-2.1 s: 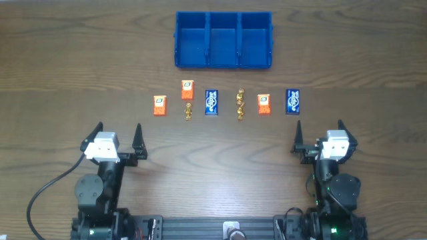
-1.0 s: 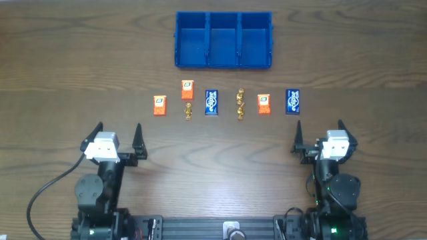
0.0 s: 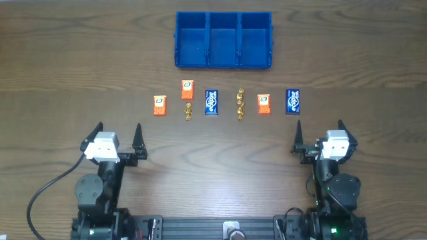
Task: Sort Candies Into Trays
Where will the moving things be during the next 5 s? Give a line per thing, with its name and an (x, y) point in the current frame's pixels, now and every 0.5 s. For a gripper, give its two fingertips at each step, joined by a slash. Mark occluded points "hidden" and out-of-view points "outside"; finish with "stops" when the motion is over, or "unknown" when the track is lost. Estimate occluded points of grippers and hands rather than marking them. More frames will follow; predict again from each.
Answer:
orange Tic Tac box: (159, 105) (159, 105) (159, 105) (159, 105) (159, 105) (159, 105) (159, 105) (164, 93) (175, 62) (187, 31) (191, 34)
left gripper: (101, 122)/(139, 123) (111, 108)/(148, 109) (122, 94)/(158, 94) (139, 96)/(173, 96) (144, 100)/(176, 100) (147, 101)/(176, 101) (150, 101)/(171, 101) (157, 89)/(172, 89) (168, 59)/(183, 59) (179, 28)/(194, 28) (182, 27)/(200, 27)

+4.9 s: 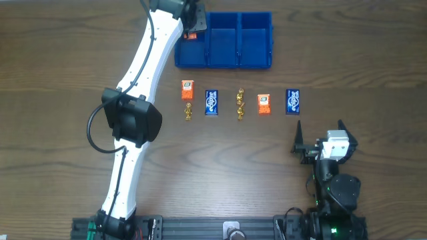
orange Tic Tac box: (190, 30) (193, 50) hidden hidden hidden (193, 50) stops
orange Tic Tac box: (187, 89) (187, 89) (187, 89) (187, 89) (188, 90) (188, 91) (189, 84) (190, 71) (192, 58) stops
left gripper: (183, 27)/(198, 27) (176, 28)/(206, 28) (172, 61)/(207, 60) (174, 82)/(205, 80) (176, 90)/(202, 88) (179, 90)/(197, 89) (180, 78)/(198, 76) (178, 57)/(201, 56) (176, 36)/(205, 35) (198, 51)/(228, 51) (227, 76)/(256, 77)

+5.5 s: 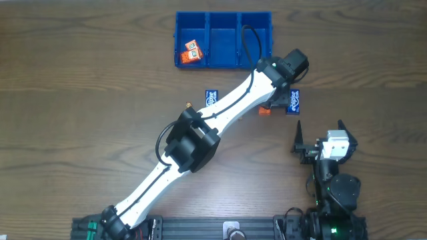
orange Tic Tac box: (264, 104) (266, 105) (263, 88) (215, 48) (187, 36) (184, 43) (184, 53) stops
left gripper: (255, 100)/(284, 102) (259, 102)/(276, 103) (256, 84)/(270, 85) (208, 45)/(222, 45) (181, 32)/(195, 32) (176, 34)/(195, 34) (171, 32)/(202, 32) (148, 17)/(190, 17) (57, 67)/(107, 63) (85, 111)/(127, 111) (101, 122)/(138, 123)

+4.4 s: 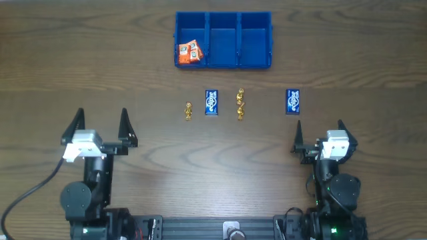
blue Eclipse mint tin: (292, 101) (292, 101) (292, 101) (292, 101) (292, 101) (292, 101) (292, 101) (292, 101) (292, 100) (291, 92) hidden
left gripper: (81, 108)/(124, 108) (101, 122)/(138, 123) stops
right gripper: (299, 120)/(340, 120) (299, 120)/(340, 120) (299, 120)/(340, 120) (299, 120)/(340, 120) (308, 97)/(352, 96) (287, 99)/(326, 99) (275, 100)/(309, 100) (279, 100)/(306, 100) (285, 98)/(300, 98) (283, 90)/(299, 90) (256, 49)/(273, 48)

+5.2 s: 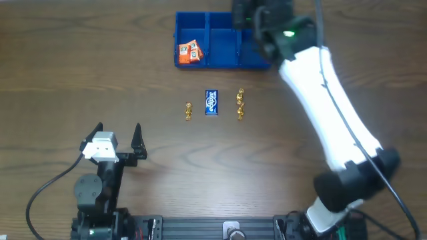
right gripper: (239, 23)/(256, 22) (220, 39)/(235, 38) (212, 39)/(236, 38) (204, 40)/(237, 39) (204, 56)/(239, 54) (195, 91)/(228, 88) (197, 101)/(224, 99) (204, 101)/(218, 99) (204, 56)/(221, 53) (209, 50)/(225, 48) (214, 44)/(230, 43)

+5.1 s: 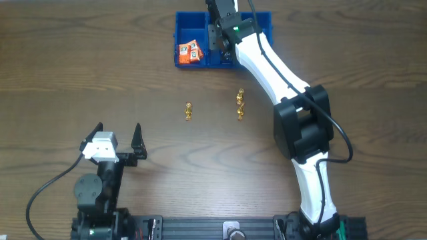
right gripper: (216, 43)/(231, 42) (198, 45)/(233, 41) (166, 88)/(202, 81) (173, 109)/(205, 105) (171, 113)/(202, 109) (173, 113)/(200, 109) (179, 112)/(196, 110) (183, 111)/(192, 110) (186, 108)/(193, 107) (205, 75)/(212, 74) (231, 33)/(238, 31)

